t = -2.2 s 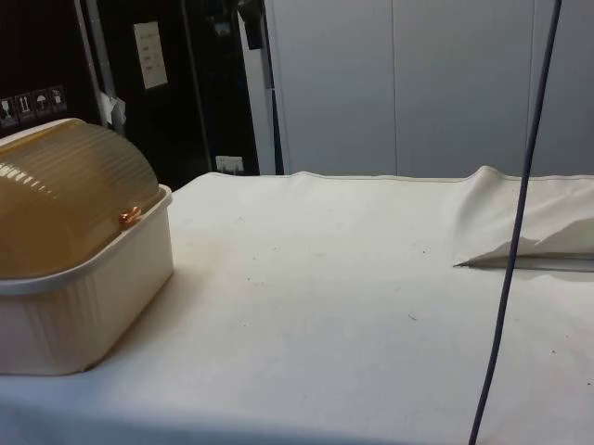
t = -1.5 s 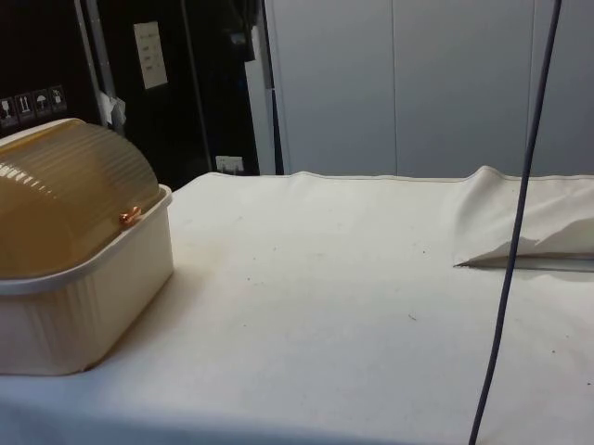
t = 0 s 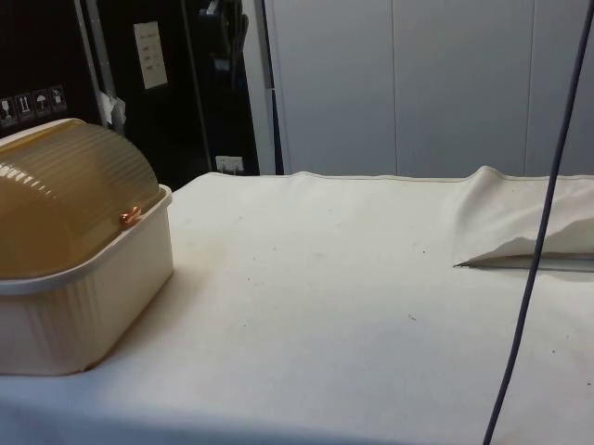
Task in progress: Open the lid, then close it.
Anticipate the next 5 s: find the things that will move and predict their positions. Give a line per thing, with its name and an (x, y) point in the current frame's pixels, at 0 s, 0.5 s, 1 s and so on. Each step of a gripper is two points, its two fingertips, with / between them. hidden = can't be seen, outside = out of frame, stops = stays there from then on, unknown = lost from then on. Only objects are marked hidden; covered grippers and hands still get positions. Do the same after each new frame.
black robot gripper: (223, 85)/(230, 88) (215, 106)/(223, 109) (208, 127)/(216, 130) (198, 151)/(206, 153) (184, 178)/(191, 177) (170, 205)/(176, 202) (163, 213)/(169, 209) (157, 216)/(164, 213) (148, 221)/(156, 216) (139, 217)/(147, 213) (131, 208)/(138, 204)

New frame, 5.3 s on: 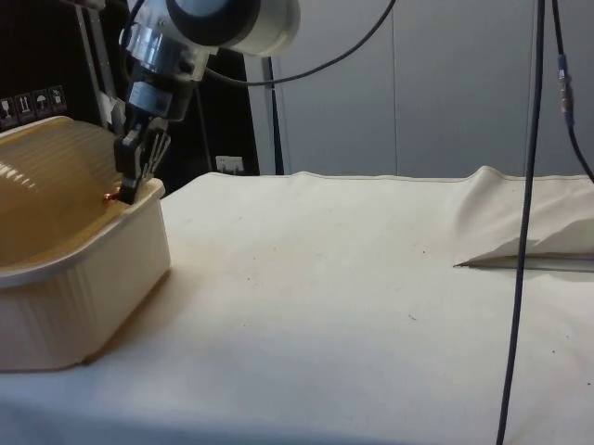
translucent ribbed lid with copper handle: (60, 187) (50, 178) (46, 170) (44, 166) stops
black robot gripper: (125, 202)/(133, 199) (109, 180)/(117, 179) (91, 162)/(98, 161) (67, 147)/(75, 147) (55, 136)/(63, 136) (45, 112)/(52, 114) (24, 88)/(32, 93) (4, 90)/(11, 95) (4, 106)/(10, 111) (13, 121)/(21, 123) (25, 133)/(35, 134)

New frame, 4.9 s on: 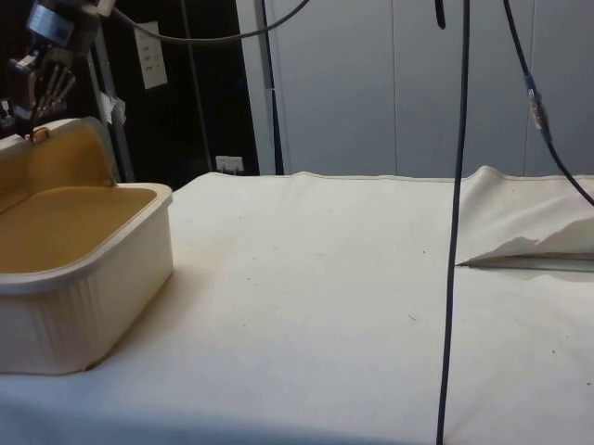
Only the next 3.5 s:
translucent ribbed lid with copper handle: (45, 164) (48, 164) (55, 177) (61, 186) (66, 191) (71, 197) stops
black robot gripper: (20, 133)/(30, 133) (46, 137)/(55, 138) (79, 163)/(88, 163) (117, 182)/(126, 181) (158, 196)/(166, 193) (200, 210)/(207, 206) (213, 207)/(220, 204) (224, 205)/(230, 202)

